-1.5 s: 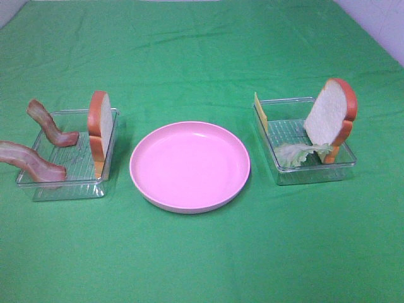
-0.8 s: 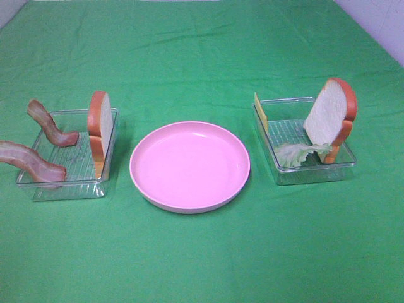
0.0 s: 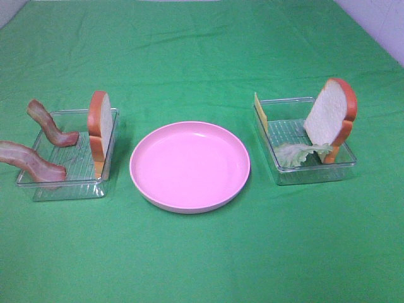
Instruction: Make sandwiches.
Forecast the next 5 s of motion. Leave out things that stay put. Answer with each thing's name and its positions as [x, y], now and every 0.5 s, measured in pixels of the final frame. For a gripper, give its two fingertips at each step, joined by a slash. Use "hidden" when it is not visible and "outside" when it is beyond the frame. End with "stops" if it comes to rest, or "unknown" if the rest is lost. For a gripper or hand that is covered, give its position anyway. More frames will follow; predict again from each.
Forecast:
white bread slice: [100, 133] [100, 133] [100, 133] [100, 133] [100, 133] [100, 133] [100, 133] [94, 134] [91, 114] [102, 85] [134, 92]
left gripper: outside outside outside outside outside [53, 91]/[108, 93] [65, 119]/[117, 120] [75, 129]/[103, 130] [74, 108]/[93, 111] [77, 76]/[99, 80] [106, 85]/[128, 87]

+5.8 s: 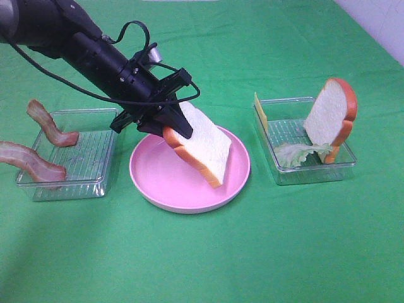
white bread slice: [198, 143] [209, 148] [205, 153] [200, 157] [196, 161] [191, 165] stops
left gripper: [169, 138]/[190, 138] [183, 142]/[203, 141] [175, 151]/[202, 147] [144, 110]/[177, 110] [108, 61]/[149, 66] [75, 16]/[123, 25] outside outside outside outside outside

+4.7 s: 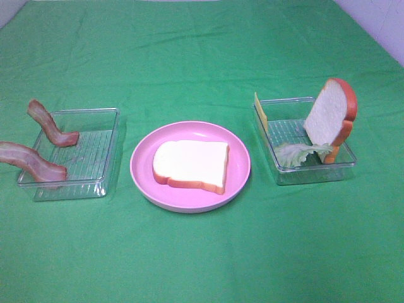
green lettuce leaf: [299, 154] [299, 154] [299, 154] [299, 154] [299, 153] [296, 150] [295, 148] [295, 127] [256, 117] [208, 112] [163, 138]
right gripper: outside [319, 98]/[364, 122] [314, 105]/[355, 128] [304, 119]/[340, 140] [294, 133]/[325, 152] [295, 141]/[312, 152] [300, 141]/[306, 145] [306, 117]/[310, 121] [270, 103]/[274, 109] [224, 96]/[228, 104] [170, 125]/[174, 132]

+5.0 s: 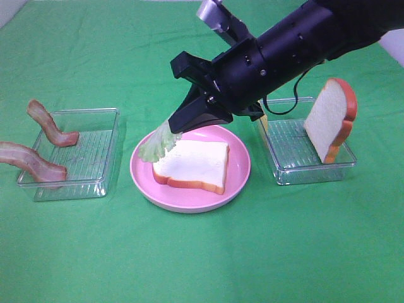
green lettuce leaf: [163, 138] [163, 157] [183, 162] [187, 164] stops
right gripper: [170, 125]/[174, 132] [166, 148]/[169, 153] [199, 157]/[203, 160] [200, 148]/[231, 147] [232, 117]/[279, 106] [310, 140]/[335, 145] outside outside outside outside outside

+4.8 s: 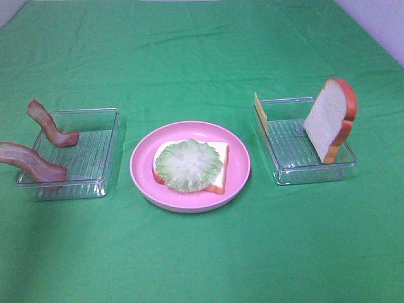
wide bacon strip: [31, 162] [31, 162] [31, 163] [31, 162] [31, 162] [32, 162] [34, 160] [45, 135] [96, 81] [178, 83] [209, 124]
left gripper: outside outside [0, 173]/[9, 158] [0, 166]/[37, 150] [0, 164]/[35, 151] [7, 161]/[28, 154] [14, 155]/[22, 153] [27, 128]/[32, 125] [82, 76]/[86, 71] [168, 81]/[172, 75] [208, 126]/[211, 119]

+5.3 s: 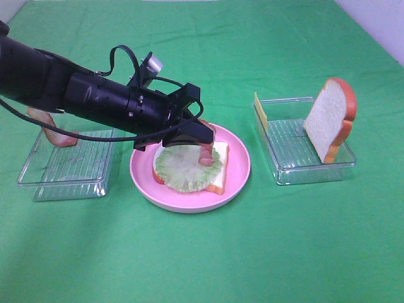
wide bacon strip: [205, 138] [183, 157] [171, 158] [167, 162] stops
darker bacon strip: [50, 128] [50, 128] [50, 128] [50, 128] [50, 128] [50, 128] [50, 128] [50, 128] [51, 127] [53, 125] [59, 117]
left gripper: [210, 144]/[213, 138] [172, 150]/[178, 144] [151, 139]/[171, 132] [121, 100]/[154, 91] [33, 93]/[76, 90] [1, 92]/[16, 85] [3, 113]/[41, 107] [13, 121]/[45, 116] [21, 118]/[39, 116] [31, 114]/[36, 113] [43, 102]/[49, 99]

